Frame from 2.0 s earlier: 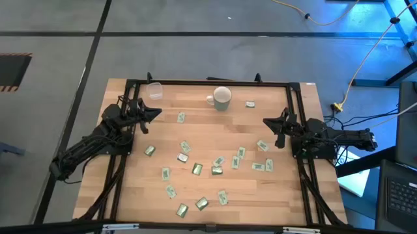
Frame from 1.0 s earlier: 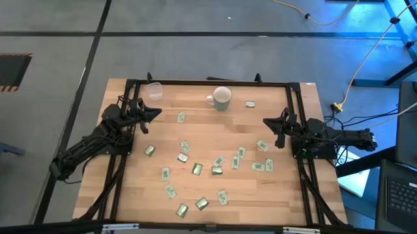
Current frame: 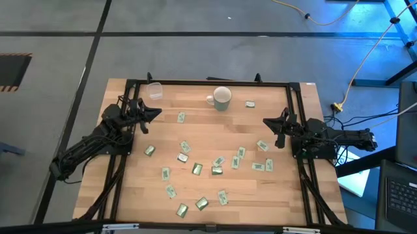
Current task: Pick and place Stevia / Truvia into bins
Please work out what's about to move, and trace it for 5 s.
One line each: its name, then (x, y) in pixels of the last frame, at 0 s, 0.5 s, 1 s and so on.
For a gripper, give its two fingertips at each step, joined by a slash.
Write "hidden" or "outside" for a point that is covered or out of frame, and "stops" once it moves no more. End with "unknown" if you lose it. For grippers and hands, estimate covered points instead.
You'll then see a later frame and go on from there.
robot's left gripper: (162, 110)/(162, 111) (162, 110)/(162, 111) (162, 110)/(162, 111) (162, 110)/(162, 111) (162, 110)/(162, 111) (162, 110)/(162, 111) (162, 108)/(163, 112) (161, 108)/(162, 112) (167, 107)/(168, 112) (181, 109)/(182, 112) (183, 112)/(184, 115)

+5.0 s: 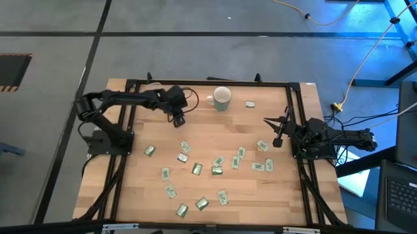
robot's left gripper: (183, 112)/(184, 115) (180, 114)/(181, 117) (180, 116)/(181, 117) (181, 116)/(181, 116) (165, 95)/(165, 95) (152, 88)/(152, 88) (153, 90)/(153, 90) (152, 85)/(155, 86) (175, 102)/(176, 104) (171, 136)/(171, 139) (158, 144)/(158, 145)

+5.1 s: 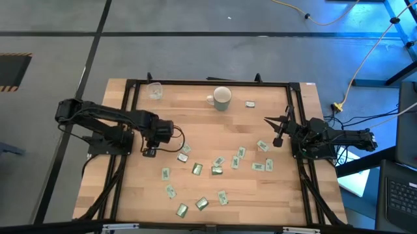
robot's left gripper: (158, 144)/(158, 145) (156, 141)/(156, 145) (158, 141)/(157, 146) (155, 143)/(153, 147) (154, 145)/(152, 149) (153, 148)/(152, 151) (153, 150)/(152, 152) (154, 150)/(154, 150) (166, 146)/(166, 146) (164, 103)/(164, 103) (157, 88)/(157, 88)

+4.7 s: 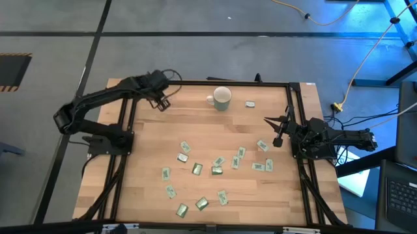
green sweetener packet: (185, 147) (185, 147) (185, 147) (185, 147) (185, 147) (185, 147) (185, 147) (185, 146) (184, 143) (183, 141) (177, 128)
robot's left gripper: (160, 93)/(160, 93) (157, 87)/(157, 87) (156, 88)/(156, 88) (154, 89)/(154, 89) (157, 89)/(159, 90) (185, 118)/(185, 121) (186, 136)/(185, 140) (185, 140)/(184, 144) (183, 142)/(183, 144) (182, 142)/(182, 142) (174, 114)/(174, 114)

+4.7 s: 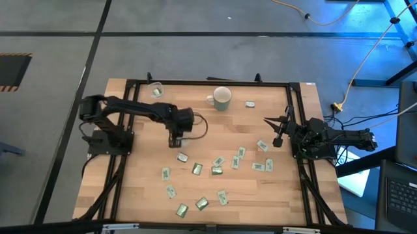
green sweetener packet: (183, 140) (172, 120) (162, 101) hidden hidden hidden (158, 93) hidden (158, 93) stops
robot's left gripper: (181, 135)/(181, 135) (166, 99)/(166, 99) (152, 87)/(152, 87) (152, 92)/(152, 92) (151, 91)/(151, 91) (150, 90)/(153, 91) (168, 86)/(169, 88) (183, 117)/(183, 120) (185, 147)/(183, 150) (183, 151)/(182, 154) (181, 153)/(180, 156)

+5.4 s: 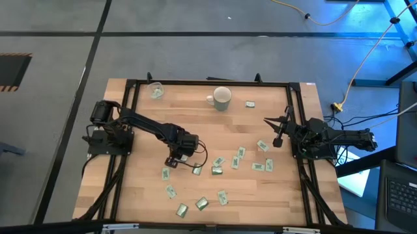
shiny green-white sweetener packet: (182, 157) (178, 146) (169, 124) (158, 98) (156, 93) hidden hidden hidden hidden (156, 94) (156, 94)
robot's left gripper: (180, 154)/(179, 156) (177, 151)/(177, 151) (170, 117)/(170, 117) (151, 88)/(151, 88) (153, 90)/(153, 90) (154, 94)/(154, 94) (153, 91)/(156, 93) (169, 90)/(170, 92) (183, 123)/(183, 125) (190, 139)/(189, 141) (195, 137)/(194, 139)

